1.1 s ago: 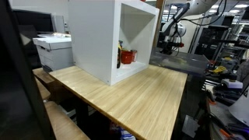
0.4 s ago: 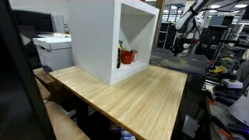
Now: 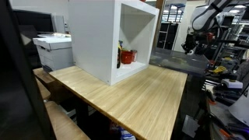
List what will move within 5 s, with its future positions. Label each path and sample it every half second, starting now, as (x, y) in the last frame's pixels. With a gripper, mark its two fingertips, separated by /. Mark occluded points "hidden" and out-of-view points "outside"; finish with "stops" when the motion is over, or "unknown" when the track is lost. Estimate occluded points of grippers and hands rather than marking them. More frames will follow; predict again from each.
small white round lid: (190, 52) (197, 41) (189, 33) (176, 35) (163, 37) (160, 47) (158, 57) (155, 67) stops
gripper: (187, 54)/(186, 54) (194, 42)/(193, 42) (187, 34)/(186, 34) (171, 28)/(171, 28) (163, 38)/(163, 38) (162, 47)/(162, 48) (163, 51)/(163, 51) (172, 60)/(173, 62) (176, 61)/(177, 64) stops

